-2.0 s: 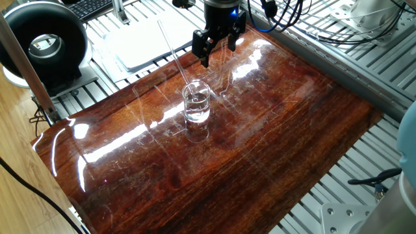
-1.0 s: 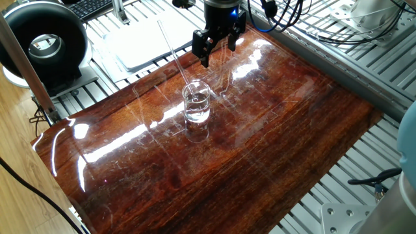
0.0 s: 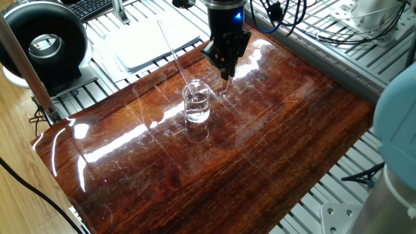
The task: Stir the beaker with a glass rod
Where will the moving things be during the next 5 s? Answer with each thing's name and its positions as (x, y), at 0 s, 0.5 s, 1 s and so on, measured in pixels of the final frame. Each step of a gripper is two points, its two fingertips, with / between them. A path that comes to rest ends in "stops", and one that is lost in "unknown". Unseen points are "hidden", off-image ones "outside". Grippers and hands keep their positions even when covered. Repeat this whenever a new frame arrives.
gripper: (230, 77)/(230, 77) (236, 74)/(237, 74) (222, 82)/(223, 82) (229, 76)/(229, 75) (223, 77)/(224, 77) (215, 65)/(215, 65) (200, 61)/(201, 60) (193, 66)/(201, 61) stops

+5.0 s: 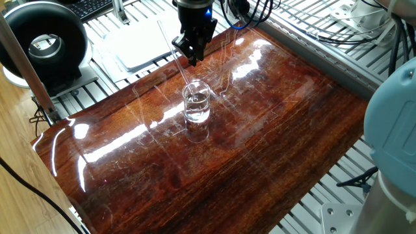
gripper: (194, 65)/(201, 59) (191, 66)/(198, 60) (188, 66)/(197, 60) (186, 66)/(194, 61) (183, 67)/(191, 62) (180, 67)/(188, 62) (176, 67)/(184, 62) (173, 64)/(181, 59) (172, 61)/(180, 56) stops

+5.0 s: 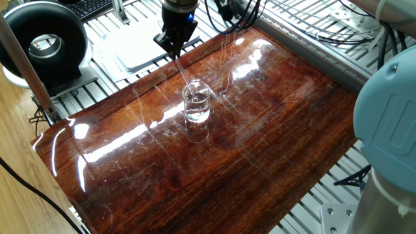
clear glass stirring rod: (181, 68) (181, 66) (182, 65) (183, 63) (184, 60) (186, 57) (179, 54) (180, 56) (180, 58) (179, 57) (178, 55)
gripper: (172, 59)/(177, 56) (176, 56)/(176, 56) (177, 56)/(178, 56) (178, 53)/(179, 53) (179, 49)/(180, 49) (180, 46)/(180, 45) (172, 43)/(172, 43) (168, 44)/(168, 44) (175, 46)/(175, 46) (179, 44)/(180, 44) (174, 42)/(174, 42)

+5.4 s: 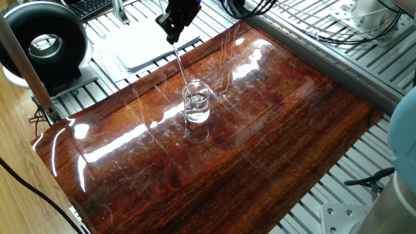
clear glass stirring rod: (177, 53) (182, 53) (182, 52) (174, 52) (181, 55) (184, 56) (181, 56) (177, 59) (181, 62) (190, 61) (190, 62)
gripper: (172, 42)/(172, 42) (176, 41)/(176, 41) (177, 39)/(177, 39) (169, 40)/(169, 40) (174, 44)/(174, 44) (180, 44)/(180, 44) (175, 44)/(175, 43) (171, 48)/(171, 48) (179, 51)/(179, 51) (187, 50)/(187, 50) (185, 51)/(185, 51)

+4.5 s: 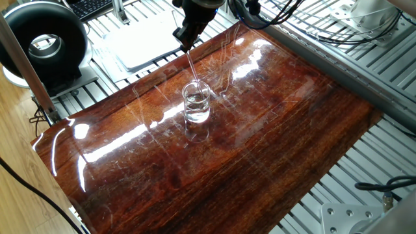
clear glass stirring rod: (190, 61) (190, 62) (189, 64) (188, 65) (187, 65) (187, 64) (184, 66) (181, 70) (178, 72) (175, 76) (172, 80)
gripper: (187, 50)/(187, 50) (185, 52)/(185, 51) (182, 53)/(183, 53) (182, 54)/(183, 54) (182, 54)/(183, 54) (181, 54)/(182, 53) (179, 54)/(182, 53) (178, 55)/(183, 52) (178, 56)/(183, 52) (182, 54)/(183, 53) (187, 50)/(187, 50)

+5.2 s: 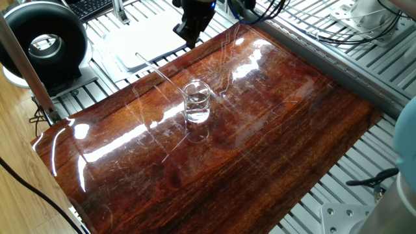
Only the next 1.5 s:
clear glass stirring rod: (171, 82) (174, 88) (180, 95) (183, 97)
gripper: (190, 48)/(190, 47) (203, 47)/(204, 47) (212, 49)/(212, 49) (211, 54)/(211, 53)

